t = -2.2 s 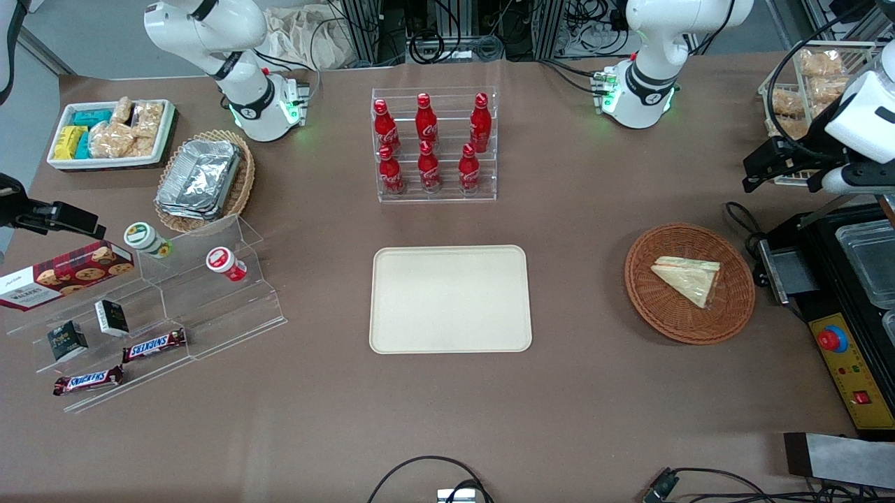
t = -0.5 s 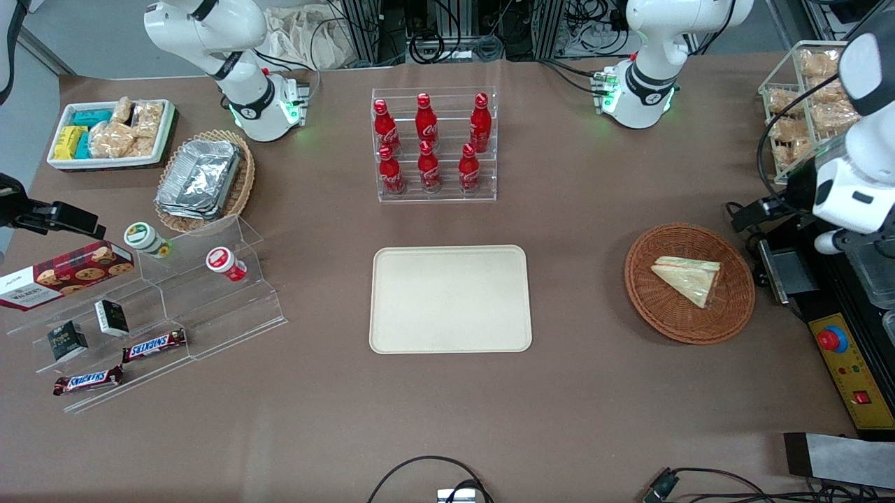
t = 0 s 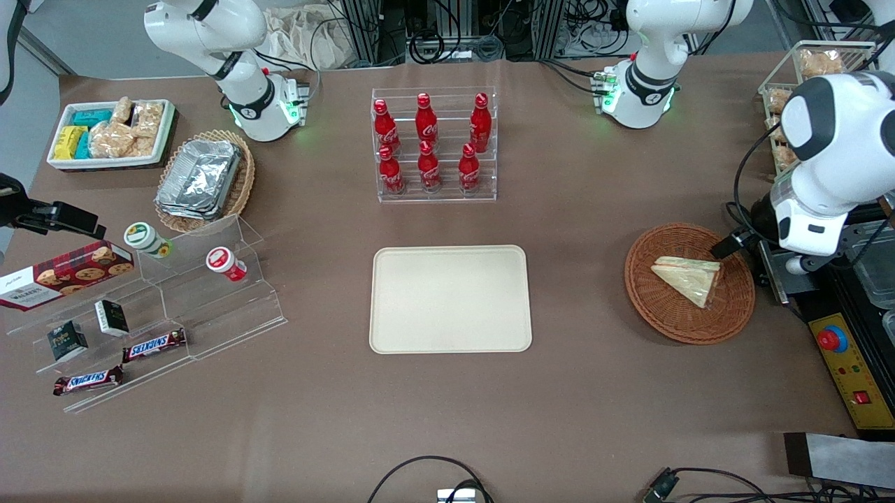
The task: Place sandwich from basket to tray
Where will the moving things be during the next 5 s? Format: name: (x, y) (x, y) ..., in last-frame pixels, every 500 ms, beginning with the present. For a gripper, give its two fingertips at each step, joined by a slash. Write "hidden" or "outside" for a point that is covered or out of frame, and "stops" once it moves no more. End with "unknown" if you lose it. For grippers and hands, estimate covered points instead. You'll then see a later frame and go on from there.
triangular sandwich: (689, 278) (689, 278) (689, 278) (689, 278) (689, 278) (687, 279) (684, 280) (684, 279) (689, 274) (689, 269) (653, 267)
gripper: (715, 254)/(749, 232) (718, 263)/(747, 239) (712, 278)/(736, 253) (707, 286)/(729, 260) (700, 292)/(719, 266) (685, 295)/(704, 270) (681, 295)/(699, 270) (684, 289)/(692, 279) (693, 277)/(698, 272) (693, 271)/(701, 267) (652, 265)/(663, 263)

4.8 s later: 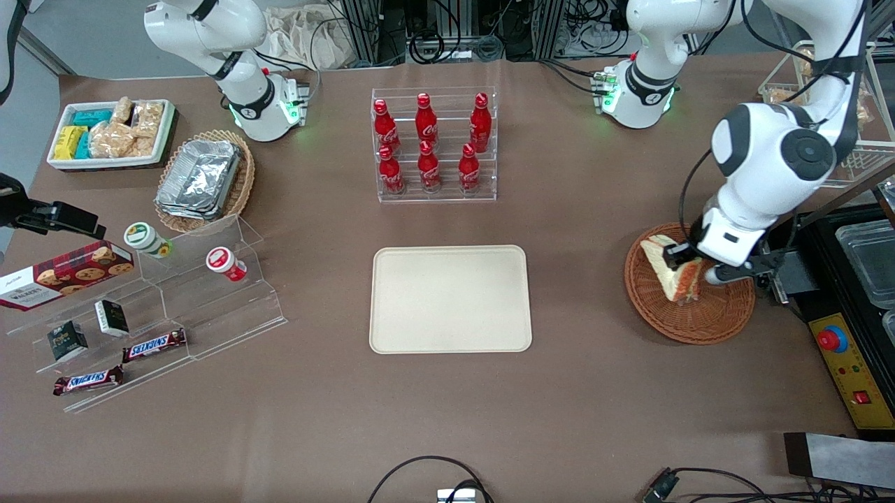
triangular sandwich: (673, 268) (618, 264) (575, 262) (535, 267) (520, 277) (509, 287) stops
gripper: (670, 268)/(680, 265) (613, 257)/(625, 257) (570, 253)/(582, 254) (531, 257)/(543, 260) (517, 267)/(528, 269) (502, 281)/(514, 283) (495, 284)/(506, 285) (497, 289)/(508, 289) (492, 289)/(513, 291) (485, 296)/(522, 298) (495, 302)/(534, 303)

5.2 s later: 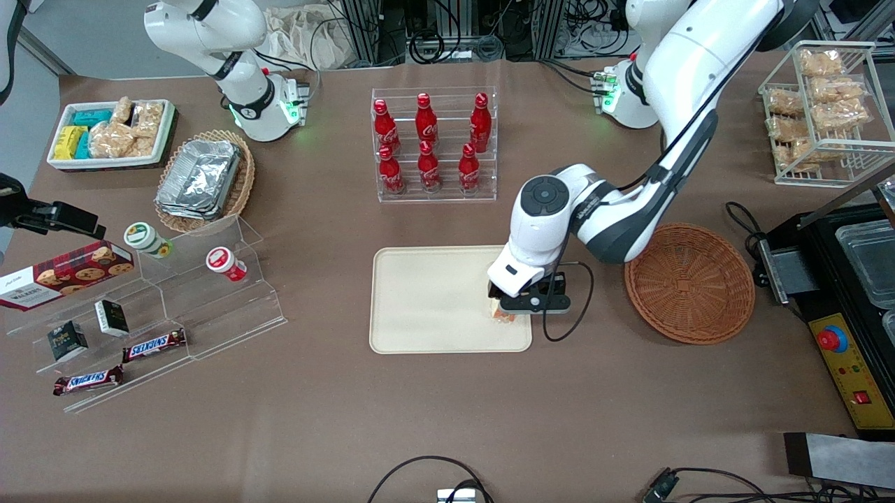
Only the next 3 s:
gripper: (503, 303)/(544, 302) (544, 311)/(588, 302) (592, 320)/(638, 307) (595, 318)/(641, 304) (643, 309)/(692, 298) (704, 280)/(757, 275) (739, 220)/(798, 216)

